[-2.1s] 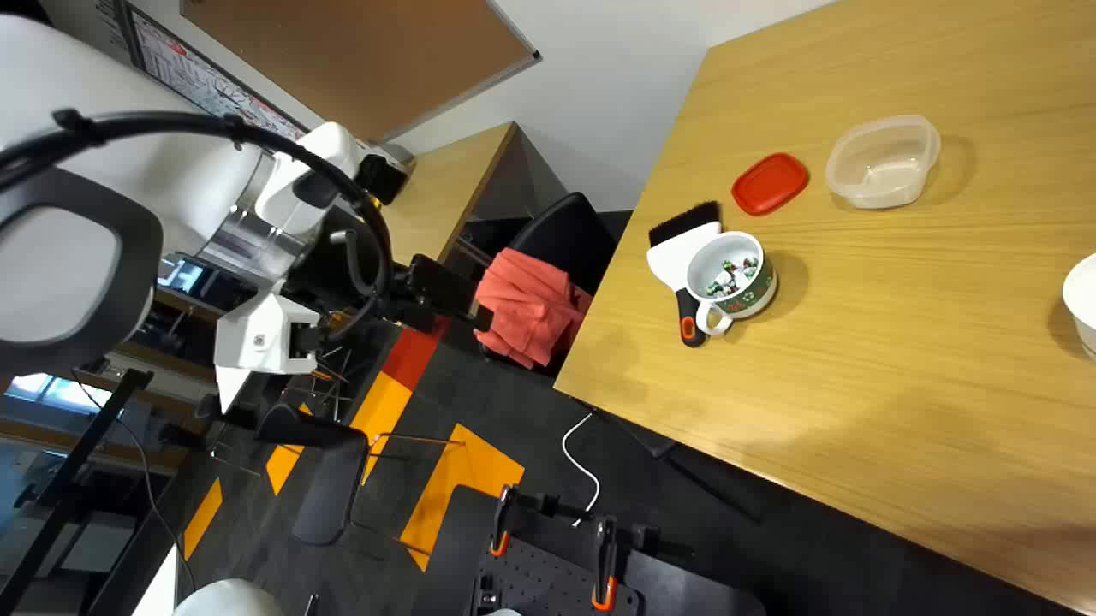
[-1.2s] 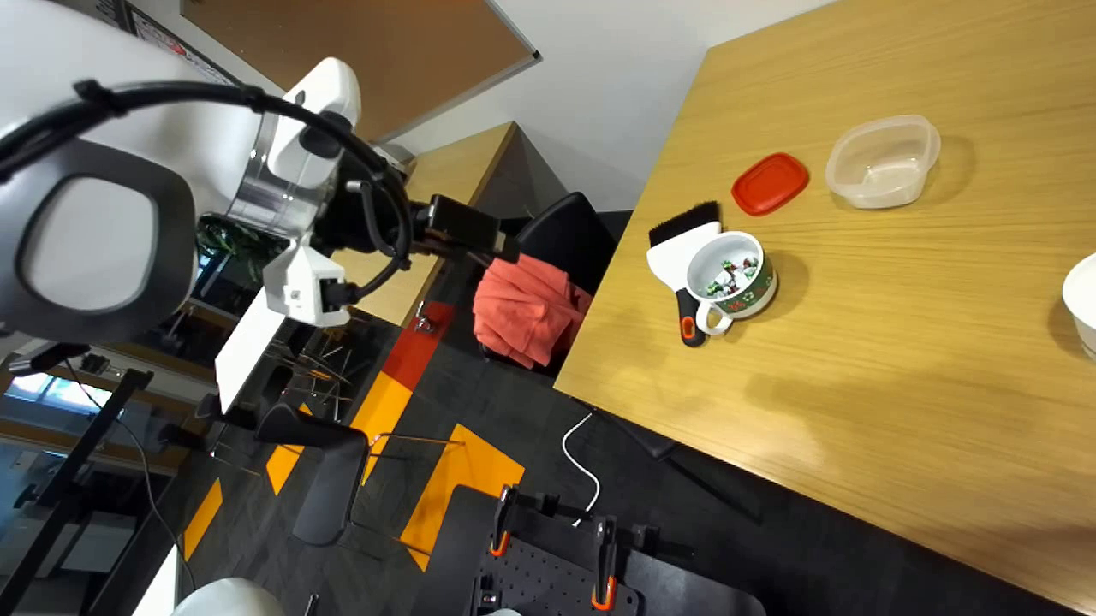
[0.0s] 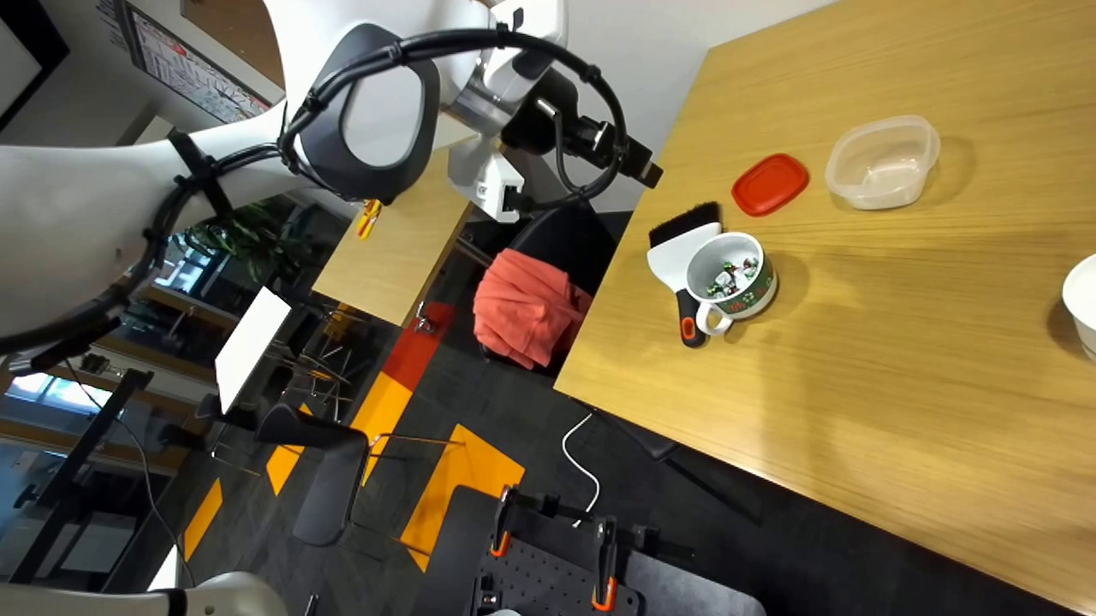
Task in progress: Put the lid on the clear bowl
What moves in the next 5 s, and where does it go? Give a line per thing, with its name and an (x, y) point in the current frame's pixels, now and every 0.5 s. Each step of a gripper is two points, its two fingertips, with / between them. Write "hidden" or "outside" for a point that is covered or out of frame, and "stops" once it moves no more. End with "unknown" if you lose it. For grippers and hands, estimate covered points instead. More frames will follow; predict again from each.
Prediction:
gripper: (655, 175)/(607, 160) (692, 178)/(650, 156) (742, 176)/(701, 154) (771, 187)/(732, 166) (778, 186)/(739, 164) (784, 204)/(747, 181) (788, 210)/(756, 186) (795, 206)/(766, 185) (788, 207)/(764, 189) (785, 210)/(768, 197) (779, 204)/(770, 197)

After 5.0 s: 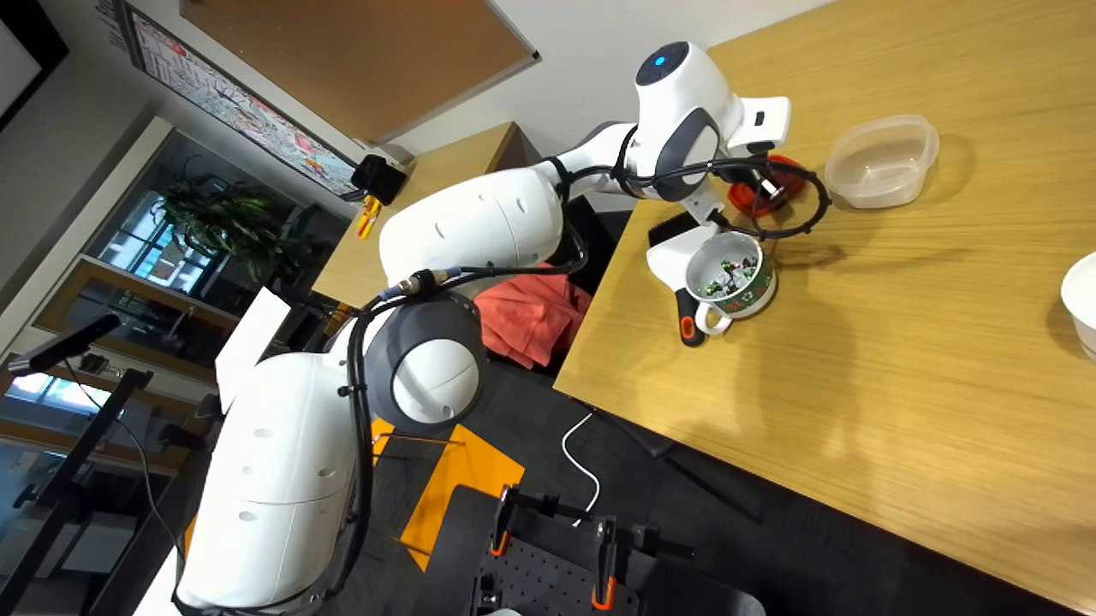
red plastic lid: (767, 185) (767, 162) (767, 139) (796, 142) (819, 154) (832, 160) (846, 159) (847, 159) (855, 159) stops
gripper: (779, 204)/(770, 197) (781, 183)/(772, 176) (800, 144)/(786, 141) (854, 136)/(833, 137) (864, 142)/(842, 144) (890, 156)/(867, 157) (902, 150)/(878, 152) (901, 150)/(877, 152) (906, 148)/(883, 150) (910, 145)/(887, 147) (913, 153)/(891, 154)

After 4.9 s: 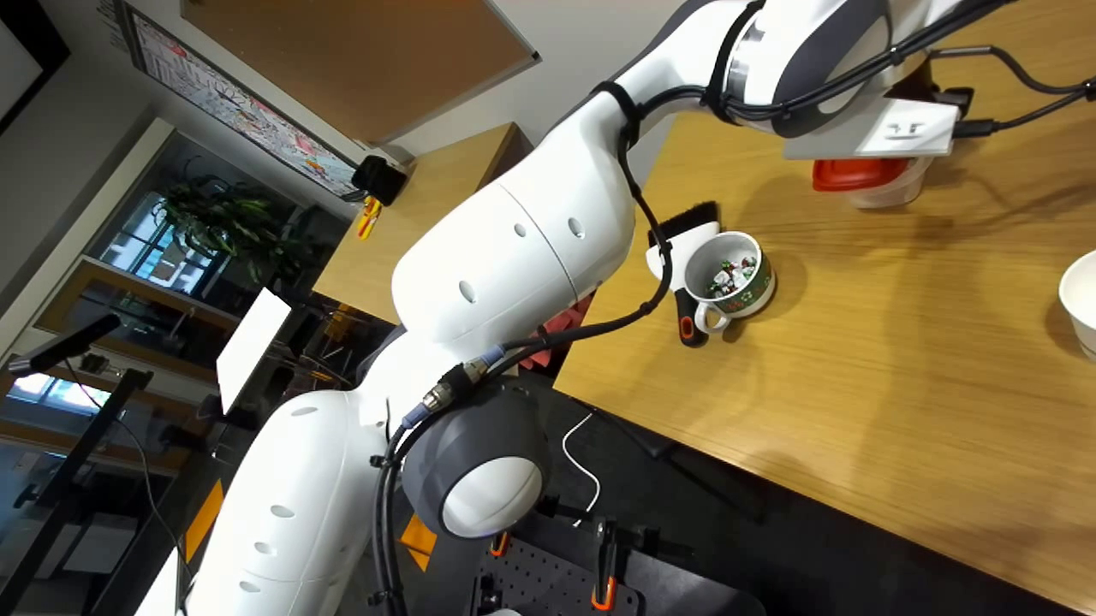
gripper: (912, 151)/(890, 152) (917, 156)/(894, 157) (924, 147)/(900, 147) (925, 143)/(902, 142) (920, 146)/(898, 145) (920, 145)/(898, 145) (926, 132)/(904, 132) (922, 138)/(899, 138) (918, 148)/(896, 147) stops

